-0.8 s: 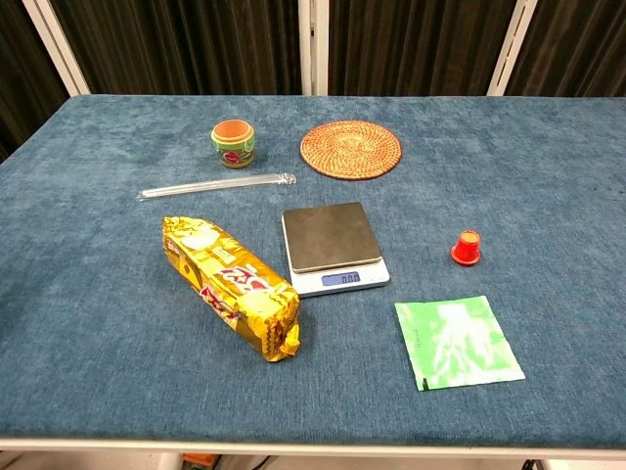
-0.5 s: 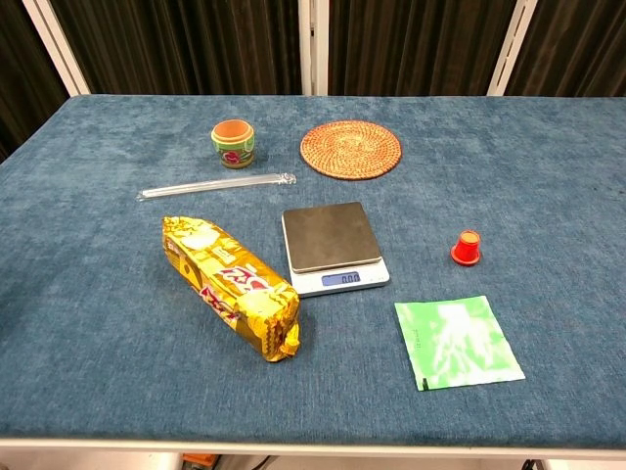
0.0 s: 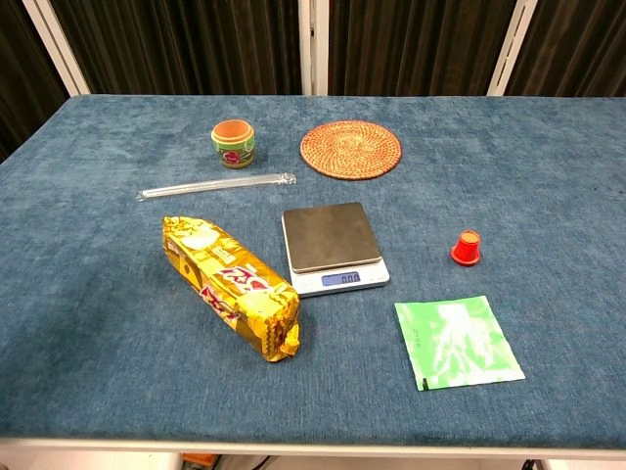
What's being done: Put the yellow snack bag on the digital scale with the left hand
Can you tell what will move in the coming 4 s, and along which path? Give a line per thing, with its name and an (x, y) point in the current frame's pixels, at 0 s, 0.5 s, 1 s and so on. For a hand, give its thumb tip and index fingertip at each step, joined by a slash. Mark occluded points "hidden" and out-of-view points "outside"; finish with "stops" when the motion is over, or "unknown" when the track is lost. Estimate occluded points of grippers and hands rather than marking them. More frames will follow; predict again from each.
yellow snack bag: (232, 287) (232, 287) (232, 287) (237, 277) (285, 227) (331, 208) (343, 218) stops
left robot hand: outside (189, 327)/(284, 213) (195, 333)/(274, 240) (208, 311)/(262, 247) (269, 253)/(302, 196) (320, 233)/(347, 176) (325, 234)/(370, 156) (170, 229)/(215, 115) (19, 225)/(51, 90)

